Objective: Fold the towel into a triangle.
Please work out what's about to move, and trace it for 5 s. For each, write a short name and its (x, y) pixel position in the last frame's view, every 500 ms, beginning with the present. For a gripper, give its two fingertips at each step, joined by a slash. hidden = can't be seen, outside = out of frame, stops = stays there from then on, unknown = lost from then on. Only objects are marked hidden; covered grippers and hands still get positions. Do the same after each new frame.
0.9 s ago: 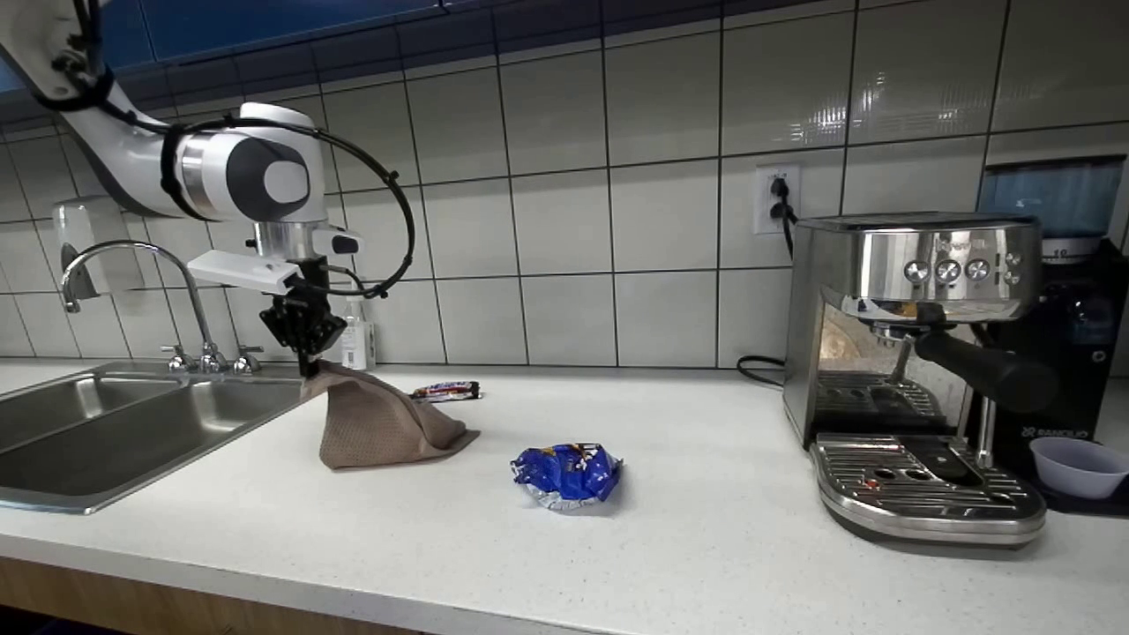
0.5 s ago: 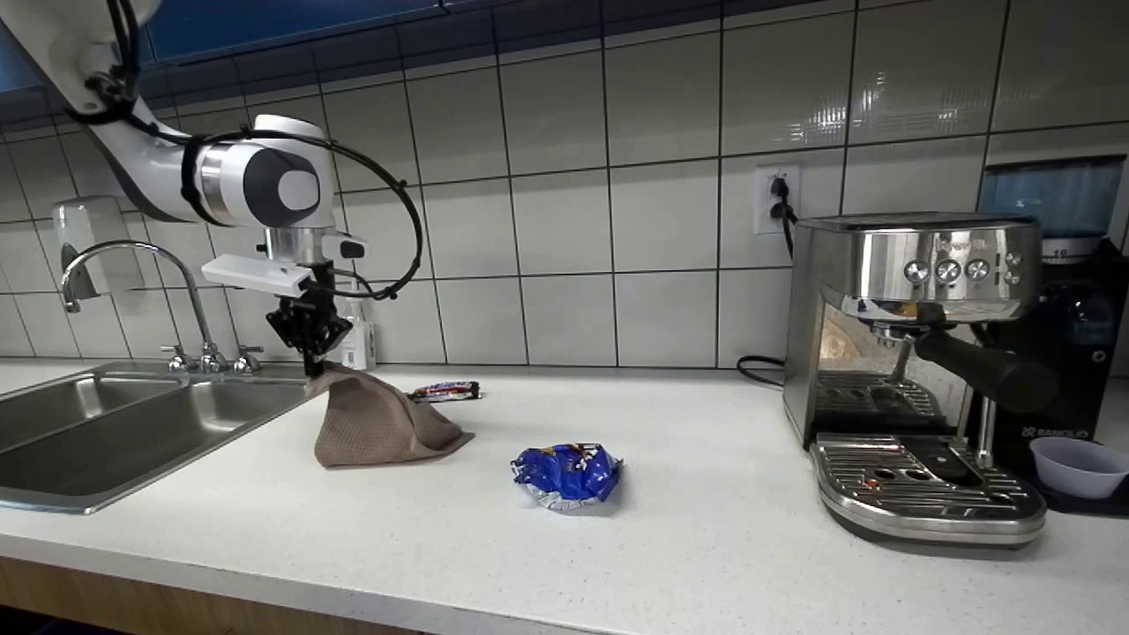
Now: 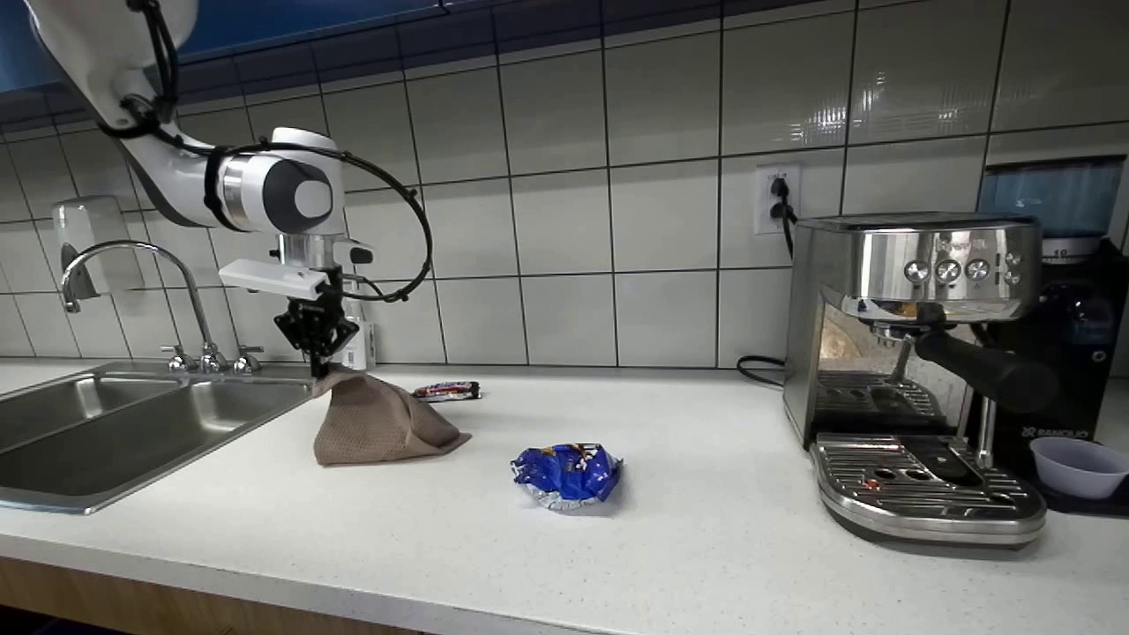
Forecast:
gripper: (322, 376)/(321, 376) (328, 380)/(327, 379) (332, 385)/(331, 384) (336, 387)/(335, 387) (341, 389)/(340, 389) (344, 392)/(343, 392) (358, 391)/(331, 387) (368, 386)/(321, 379) (361, 385)/(311, 378) (346, 395)/(293, 389) (336, 400)/(279, 394)

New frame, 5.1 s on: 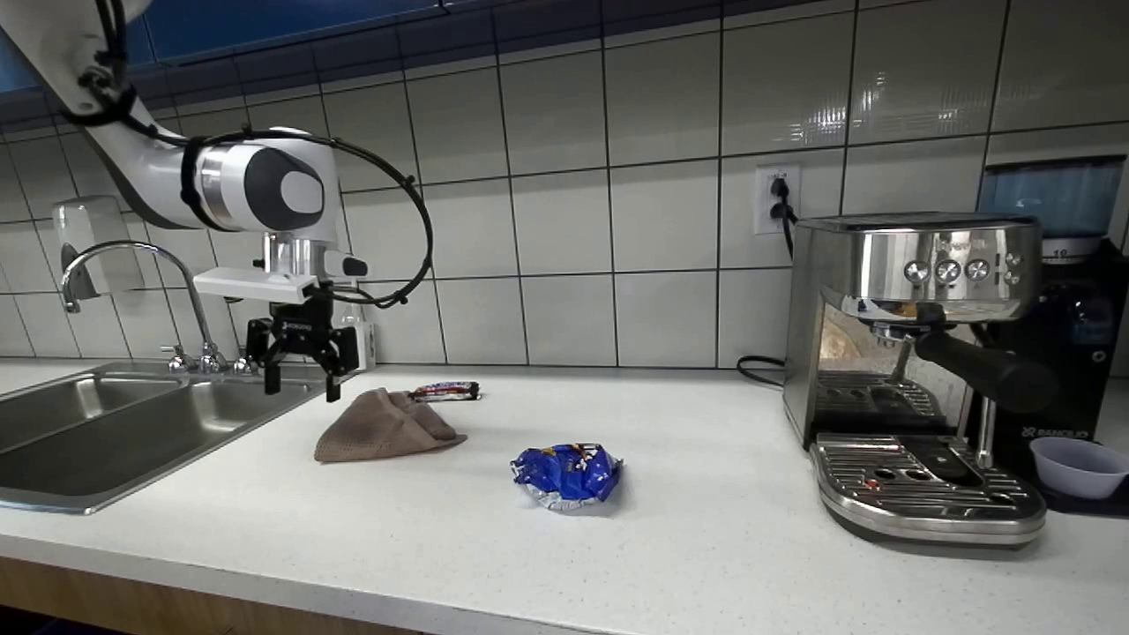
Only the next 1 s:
gripper: (334, 400)/(276, 395) (324, 405)/(263, 399) (314, 412)/(250, 405)

